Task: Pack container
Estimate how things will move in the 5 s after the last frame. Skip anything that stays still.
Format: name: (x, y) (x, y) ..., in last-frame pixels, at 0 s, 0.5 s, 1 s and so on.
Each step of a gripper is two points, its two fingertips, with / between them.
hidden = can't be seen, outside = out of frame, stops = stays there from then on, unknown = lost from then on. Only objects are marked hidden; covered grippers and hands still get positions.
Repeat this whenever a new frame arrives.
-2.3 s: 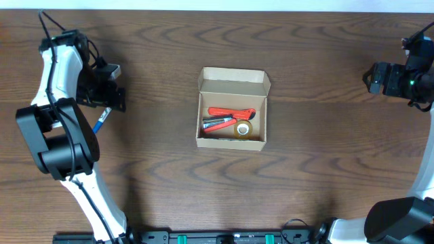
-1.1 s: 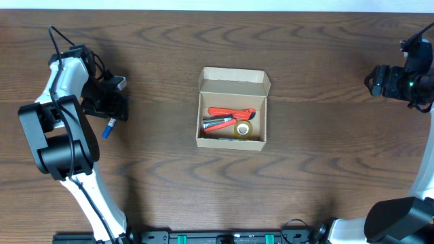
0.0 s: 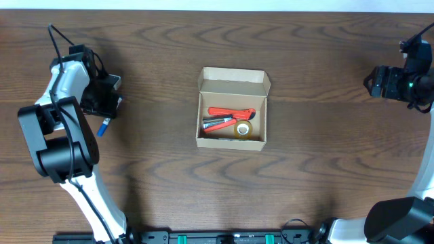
blue and white marker: (111, 116) (119, 118) (155, 108) (199, 91) hidden (229, 115) (229, 122) (229, 127) stops
robot's left gripper: (104, 115)/(114, 117) (111, 117)/(112, 118) (140, 100)/(141, 101) (221, 102)/(221, 104) (224, 100)/(224, 101) (229, 113)/(229, 114) (229, 120)/(228, 124) (227, 113)/(228, 130) (185, 60)/(201, 94) (68, 35)/(100, 37) (104, 61)/(104, 61)
robot's right gripper: (367, 81)/(397, 86) (367, 80)/(397, 86) (367, 79)/(398, 84) (368, 77)/(399, 82) (368, 78)/(399, 83) (368, 78)/(398, 84) (368, 79)/(398, 84) (368, 79)/(398, 84) (372, 77)/(401, 81) (374, 25)/(374, 25) (337, 40)/(337, 40)

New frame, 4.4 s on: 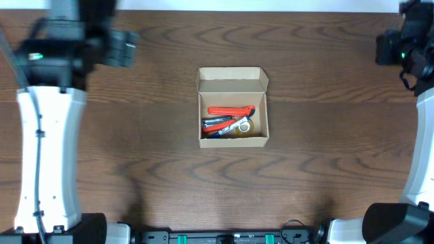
robot's left gripper: (79, 33)/(120, 41) (94, 49)/(96, 49) (134, 82)/(135, 82) (158, 83)/(158, 83) (162, 90)/(162, 90) (170, 88)/(170, 88) (178, 92)/(178, 91) (180, 92)/(180, 92) (184, 95)/(184, 95) (188, 94)/(188, 94) (202, 98)/(202, 98)
robot's right gripper: (380, 34)/(383, 34) (342, 32)/(342, 32) (312, 64)/(312, 64) (296, 75)/(296, 75) (291, 76)/(291, 76) (284, 81)/(284, 81) (276, 86)/(276, 86) (275, 87)/(275, 87) (274, 90)/(274, 90) (261, 92)/(261, 92) (256, 94)/(256, 94)

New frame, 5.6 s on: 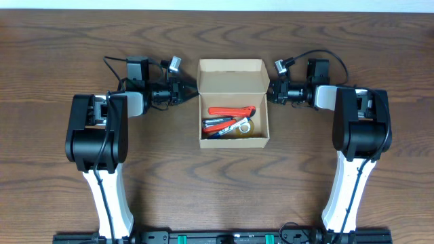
cardboard box with hinged lid: (233, 104) (233, 103) (232, 102) (235, 119) stops
robot's left gripper: (202, 90)/(202, 90) (203, 88)/(203, 88) (203, 75)/(203, 75) (204, 88)/(205, 88) (207, 107)/(210, 108) (134, 90)/(163, 100) (100, 90)/(140, 99) (71, 97)/(113, 99) stops
robot's right gripper: (254, 91)/(254, 91) (253, 78)/(253, 78) (252, 67)/(252, 67) (252, 66)/(252, 66) (260, 80)/(260, 80) (284, 45)/(284, 42) outside outside (241, 65)/(252, 58) (249, 87)/(249, 87) (244, 110)/(244, 110)

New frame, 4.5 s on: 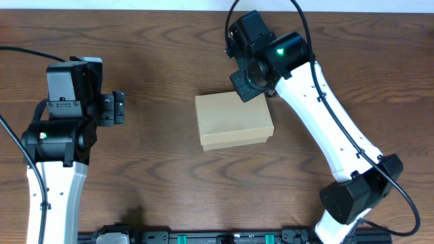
robot's left gripper: (70, 97)/(112, 99) (70, 97)/(112, 99) (72, 97)/(114, 100) (72, 97)/(114, 100) (72, 97)/(114, 100) (74, 97)/(116, 100) (74, 97)/(116, 100) (74, 97)/(116, 100) (85, 93)/(123, 98) (87, 97)/(127, 103) (85, 131)/(126, 129)
robot's right gripper: (249, 87)/(249, 87) (244, 110)/(244, 110) (245, 115)/(245, 115) (248, 126)/(248, 126) (248, 128)/(248, 128) (238, 121)/(238, 121) (226, 130)/(226, 130) (222, 118)/(227, 117) (315, 28)/(345, 27) (356, 72)/(382, 75) (339, 122)/(364, 127)

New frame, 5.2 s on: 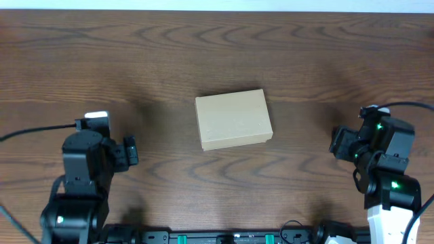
robot's left gripper: (86, 138)/(126, 134) (74, 143)/(117, 136) stops
robot's right gripper: (335, 129)/(359, 135) (334, 133)/(368, 142) (335, 128)/(372, 139) (326, 124)/(363, 129) (333, 93)/(379, 88) (317, 117)/(360, 112) (311, 129)/(351, 125) (305, 139)/(343, 134) stops

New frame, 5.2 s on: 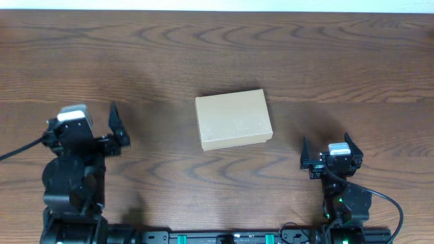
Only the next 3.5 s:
robot's left gripper: (67, 111)/(112, 104) (73, 109)/(119, 105) (80, 124)/(124, 122) (98, 132)/(137, 133) (107, 136)/(143, 139) stops

